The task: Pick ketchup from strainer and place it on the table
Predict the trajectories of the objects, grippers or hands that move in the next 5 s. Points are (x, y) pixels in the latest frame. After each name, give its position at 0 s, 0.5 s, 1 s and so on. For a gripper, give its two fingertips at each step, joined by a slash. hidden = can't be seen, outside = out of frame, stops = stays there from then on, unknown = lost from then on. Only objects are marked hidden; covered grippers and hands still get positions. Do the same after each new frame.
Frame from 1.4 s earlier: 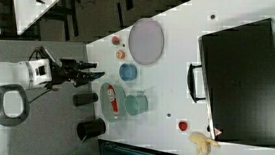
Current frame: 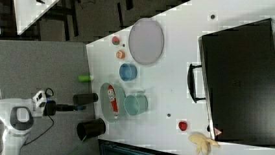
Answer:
red ketchup bottle: (113, 99) (113, 99) (113, 99) (113, 99) (101, 97) (89, 95) (77, 93) (99, 75) (125, 60) (150, 66) (156, 73)
robot gripper: (85, 107)/(77, 107) (94, 104)/(86, 104) (107, 102)/(100, 102) (118, 103)/(112, 103) (108, 101)/(101, 102) (96, 100)/(89, 100) (85, 99)/(78, 99) (108, 83)/(101, 83) (134, 69)/(126, 69) (159, 75)/(151, 75) (161, 78)/(153, 78)

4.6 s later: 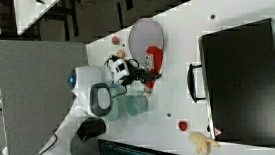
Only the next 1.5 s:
red ketchup bottle: (153, 67) (157, 73) (160, 80) (162, 84)
robot gripper: (162, 75)/(154, 75) (161, 79)/(153, 79) (161, 82)/(151, 82) (161, 84)/(151, 84)

